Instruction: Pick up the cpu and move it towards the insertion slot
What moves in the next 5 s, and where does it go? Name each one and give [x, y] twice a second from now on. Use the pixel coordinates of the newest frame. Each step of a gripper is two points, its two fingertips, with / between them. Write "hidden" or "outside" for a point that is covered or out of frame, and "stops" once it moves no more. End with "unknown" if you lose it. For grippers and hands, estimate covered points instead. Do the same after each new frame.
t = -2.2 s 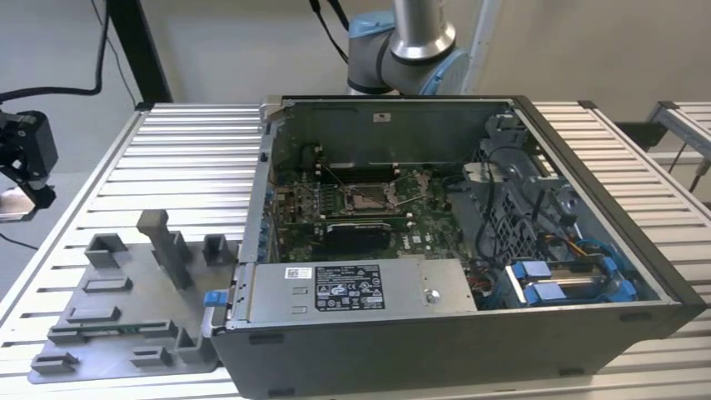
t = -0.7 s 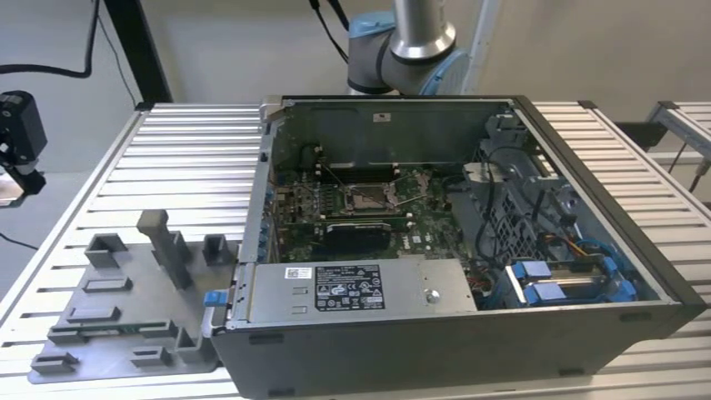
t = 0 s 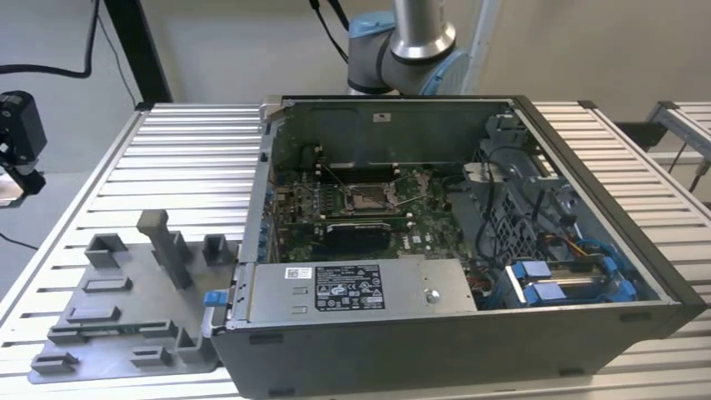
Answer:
silver square CPU chip: [1, 191] [8, 190] [17, 188] [31, 187] [44, 186] [57, 184] [69, 184] [84, 181] [102, 179] [120, 178] [138, 176]
black two-finger gripper: [0, 190]/[33, 189] [0, 189]/[40, 188] [4, 187]/[50, 186] [14, 186]/[62, 184] [24, 185]/[75, 183] [33, 184]/[88, 181] [46, 184]/[100, 180] [62, 181]/[114, 179] [79, 179]/[131, 177] [97, 178]/[149, 176] [116, 177]/[166, 174]

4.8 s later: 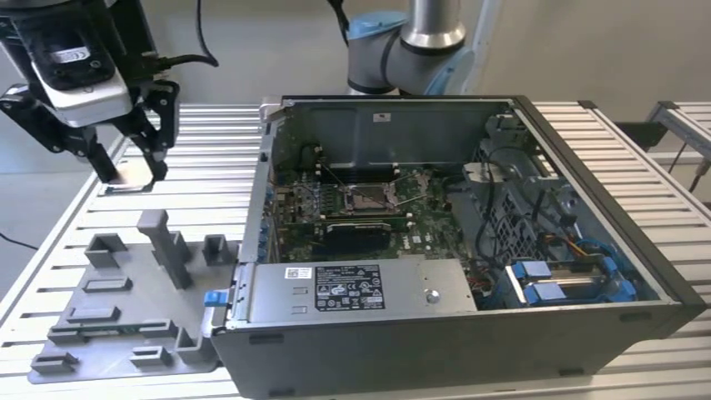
silver square CPU chip: [131, 177] [149, 175] [169, 174] [189, 171] [208, 170] [225, 169] [244, 168] [263, 166] [283, 165] [304, 163] [325, 162]
black two-finger gripper: [109, 178]/[159, 174] [127, 176]/[176, 174] [147, 175]/[195, 173] [167, 173]/[214, 171] [185, 172]/[232, 170] [203, 170]/[250, 168] [222, 169]/[268, 167] [241, 168]/[287, 166] [261, 167]/[307, 165] [281, 166]/[327, 164] [301, 165]/[348, 163]

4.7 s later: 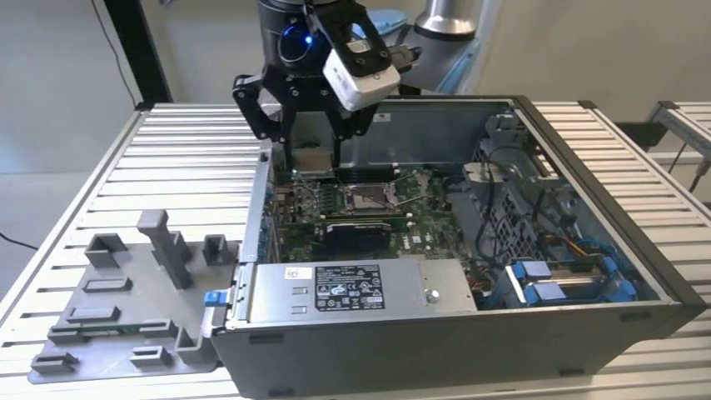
silver square CPU chip: [312, 162] [333, 161] [353, 161] [373, 160] [388, 159] [403, 158] [419, 157] [425, 157] [418, 156] [411, 156] [405, 156]
black two-finger gripper: [289, 166]/[336, 163] [309, 164]/[356, 162] [330, 163]/[376, 161] [350, 162]/[395, 160] [365, 161]/[410, 159] [380, 160]/[424, 158] [395, 159]/[439, 157] [402, 159]/[445, 157] [395, 158]/[438, 156] [389, 158]/[431, 156] [382, 158]/[425, 156]

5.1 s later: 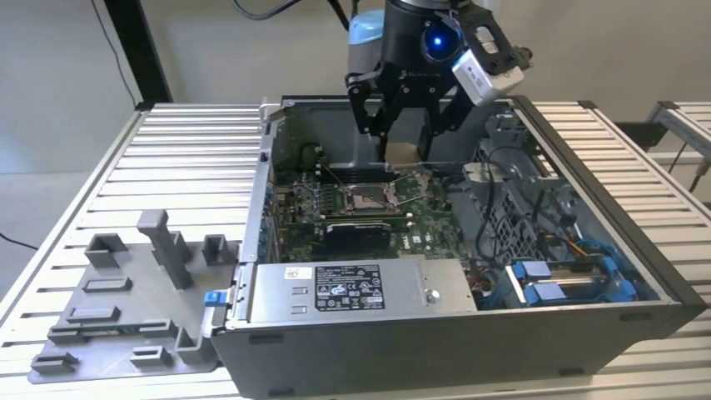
silver square CPU chip: [403, 156] [398, 149] [393, 143] [388, 136] [383, 130] [382, 126] [380, 121] [379, 117] stops
black two-finger gripper: [381, 158]/[423, 156] [377, 151]/[418, 149] [373, 145]/[413, 143] [369, 139]/[407, 137] [364, 132]/[402, 131] [363, 128]/[400, 127] [362, 124]/[398, 123] [361, 120]/[397, 119] stops

